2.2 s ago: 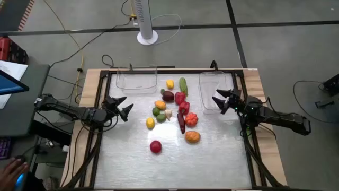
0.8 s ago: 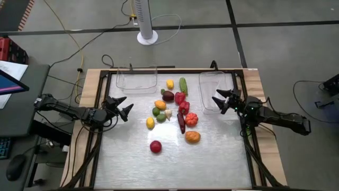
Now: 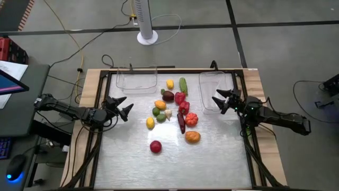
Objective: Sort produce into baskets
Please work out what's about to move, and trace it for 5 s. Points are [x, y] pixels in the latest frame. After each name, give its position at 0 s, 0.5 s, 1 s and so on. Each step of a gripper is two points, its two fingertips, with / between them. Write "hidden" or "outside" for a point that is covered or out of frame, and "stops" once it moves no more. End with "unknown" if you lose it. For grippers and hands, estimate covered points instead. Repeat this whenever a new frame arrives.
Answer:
robot's left gripper: [127, 98]/[133, 104] [127, 98]/[133, 104] [127, 98]/[133, 104] [130, 99]/[135, 106] [137, 115]/[134, 127] [135, 111]/[133, 123] [132, 106]/[130, 117] [140, 109]/[140, 121] [146, 114]/[145, 127] [146, 113]/[145, 126] [145, 107]/[145, 121]
robot's right gripper: [212, 97]/[217, 90] [212, 97]/[217, 90] [212, 97]/[217, 90] [212, 97]/[217, 90] [214, 94]/[217, 89] [212, 98]/[215, 90] [192, 121]/[192, 107] [180, 132]/[181, 118] [189, 144]/[191, 130] [192, 142]/[195, 130] [191, 137]/[194, 128]

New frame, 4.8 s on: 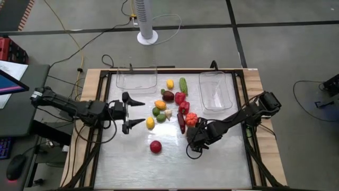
orange-brown potato: hidden [195, 111] [211, 89] [213, 88] [215, 84] stops
small red-orange pumpkin: [191, 119] [191, 119] [191, 119] [191, 119] hidden hidden [202, 102] [212, 97] [217, 94] stops
robot's right gripper: [192, 140]/[194, 130] [194, 117]/[199, 108] [207, 98]/[217, 89] [187, 121]/[193, 109] [189, 126]/[192, 114] [190, 125]/[192, 115] [201, 103]/[207, 93] [209, 99]/[219, 89] [181, 124]/[187, 112] [178, 129]/[185, 118] [183, 125]/[185, 120]

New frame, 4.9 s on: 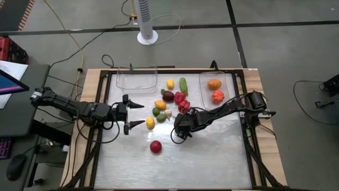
yellow lemon: [150, 123] [150, 123] [150, 123] [150, 123] [150, 123] [150, 121] [145, 109] [134, 82] hidden [133, 77] [133, 77]
robot's left gripper: [144, 107]/[145, 120] [144, 105]/[145, 119] [144, 105]/[145, 119] [150, 116]/[150, 128] [149, 119]/[153, 129] [149, 115]/[154, 122] [145, 108]/[150, 114] [134, 79]/[140, 83] [132, 70]/[141, 75] [154, 102]/[156, 111] [164, 112]/[166, 121]
robot's right gripper: [181, 126]/[184, 120] [192, 109]/[195, 104] [207, 95]/[214, 88] [201, 96]/[211, 87] [191, 96]/[199, 87] stops

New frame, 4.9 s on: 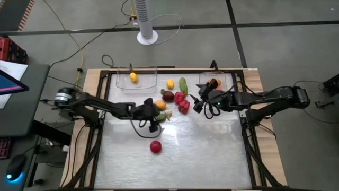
dark green lime: [161, 118] hidden [155, 103] [146, 84] [146, 78] [143, 79] [142, 79] [141, 79] [145, 79] stops
green lime: hidden hidden hidden [153, 111] [152, 111] hidden [150, 98] hidden [133, 81] stops
red apple: [156, 147] [156, 147] [156, 147] [156, 147] [156, 147] [156, 147] [156, 147] [156, 147] [156, 147] [156, 147] [146, 123]
robot's left gripper: [162, 110]/[164, 119] [163, 114]/[165, 121] [157, 99]/[159, 103] [134, 68]/[142, 75] [153, 98]/[156, 108] [153, 105]/[155, 115] [153, 103]/[154, 108] [126, 66]/[136, 72] [147, 109]/[149, 119] [161, 139]/[158, 153] [160, 139]/[158, 152]

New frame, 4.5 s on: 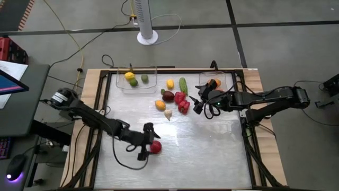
red apple: [156, 147] [146, 123] [136, 98] [126, 74] [128, 78] [129, 82] [134, 84] [142, 85] [139, 85] hidden [139, 85]
yellow-orange mango: [160, 105] [160, 105] [160, 105] [160, 105] [160, 105] [160, 105] [160, 105] [160, 106] [161, 106] [152, 82] hidden
robot's left gripper: [161, 139]/[158, 153] [160, 139]/[158, 152] [155, 113]/[158, 123] [123, 69]/[132, 74] [126, 67]/[135, 74] [144, 79]/[151, 90] [160, 100]/[162, 112] [160, 98]/[163, 109] [160, 102]/[160, 110] [155, 86]/[158, 93] [134, 69]/[141, 76]

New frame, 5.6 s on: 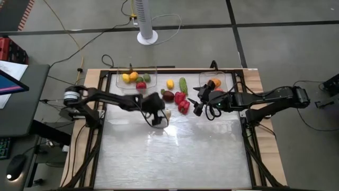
white garlic bulb: [167, 114] [167, 114] [168, 114] [162, 98] hidden hidden hidden hidden hidden hidden hidden
robot's left gripper: [165, 105]/[166, 116] [167, 107]/[168, 117] [167, 112]/[168, 113] [160, 97]/[161, 98] [130, 69]/[135, 73] [153, 87]/[157, 96] [159, 85]/[163, 95] [127, 77]/[134, 82] [128, 83]/[134, 87] [129, 87]/[134, 91] [131, 90]/[131, 90]

